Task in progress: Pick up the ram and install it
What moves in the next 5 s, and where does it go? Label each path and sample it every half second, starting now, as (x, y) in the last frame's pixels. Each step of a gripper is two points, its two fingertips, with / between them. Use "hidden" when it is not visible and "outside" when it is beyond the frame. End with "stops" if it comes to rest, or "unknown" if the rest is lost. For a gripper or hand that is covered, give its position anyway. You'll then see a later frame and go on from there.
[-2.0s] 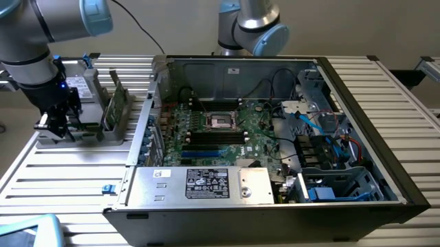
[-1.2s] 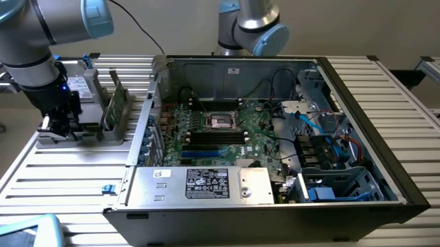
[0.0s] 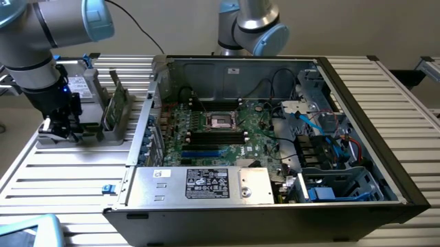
green RAM stick: (68, 137) (68, 137) (68, 137) (68, 137) (68, 136) (66, 133) (64, 128) (60, 123) (56, 118) (52, 113) (48, 107)
gripper: (78, 133)/(73, 141) (78, 133)/(73, 141) (78, 133)/(73, 141) (76, 136)/(75, 138) (76, 136)/(75, 137) (74, 132)/(73, 133) (71, 128)/(71, 129) (68, 123)/(68, 124) (65, 118)/(64, 119) (61, 112)/(60, 113) (56, 105)/(56, 106)

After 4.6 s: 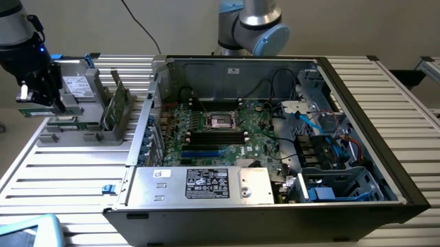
green RAM stick: (51, 112) (48, 105) (45, 99) (42, 92) (40, 85) (42, 77) (49, 70) (59, 66) (71, 65) (82, 65) (94, 65)
gripper: (60, 110)/(59, 112) (56, 103)/(55, 105) (53, 97)/(52, 98) (52, 90)/(51, 92) (52, 83)/(51, 85) (55, 75)/(54, 76) (62, 67)/(61, 69) (73, 63)/(72, 65) (85, 63)/(84, 64) (97, 63)/(96, 64) (109, 63)/(109, 64)

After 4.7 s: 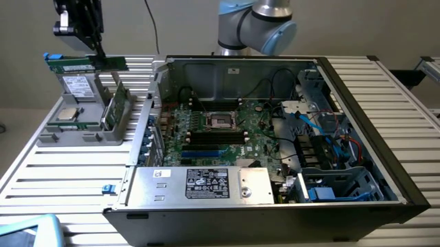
green RAM stick: (87, 64) (99, 65) (112, 65) (124, 65) (137, 65) (146, 65) (154, 65) (162, 65) (170, 65) (180, 64) (194, 64)
gripper: (101, 63)/(101, 64) (114, 63)/(114, 64) (127, 63)/(127, 64) (140, 62)/(139, 64) (152, 62)/(152, 64) (154, 62)/(154, 64) (159, 62)/(159, 64) (169, 62)/(169, 64) (180, 62)/(180, 64) (192, 62)/(192, 64) (204, 62)/(204, 64)

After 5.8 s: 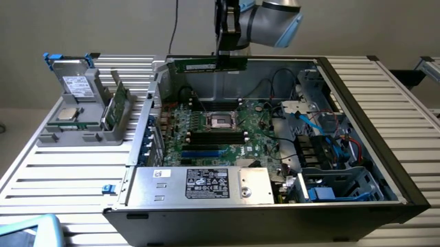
green RAM stick: (211, 65) (218, 65) stops
gripper: (223, 62)/(223, 64) (231, 62)/(232, 63) (234, 63)/(234, 64) (233, 62)/(233, 63) (233, 61)/(233, 62) (233, 61)/(233, 63) stops

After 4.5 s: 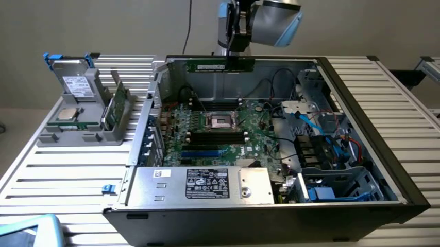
green RAM stick: (221, 65) (221, 66) (221, 68) (221, 71) (221, 75) (221, 78) (221, 79) (221, 81) (221, 84) (220, 88) (220, 92)
gripper: (231, 63)/(231, 65) (231, 64)/(231, 65) (231, 66)/(231, 67) (231, 69)/(231, 71) (231, 73)/(231, 74) (231, 77)/(231, 78) (230, 77)/(231, 78) (230, 79)/(231, 80) (230, 82)/(230, 83) (230, 86)/(230, 87) (230, 89)/(230, 91)

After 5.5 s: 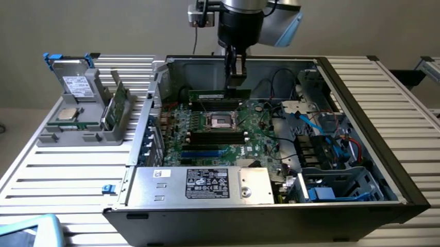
green RAM stick: (220, 95) (220, 100) (219, 104) (219, 107) (219, 109) (219, 112) (219, 115) (219, 119) (219, 122) (219, 125) (219, 126)
gripper: (229, 93)/(230, 94) (229, 96)/(229, 97) (229, 101)/(229, 102) (228, 104)/(229, 105) (228, 107)/(228, 108) (228, 110)/(228, 111) (228, 113)/(228, 114) (228, 116)/(228, 117) (228, 120)/(228, 121) (227, 123)/(228, 124) (227, 124)/(227, 125)

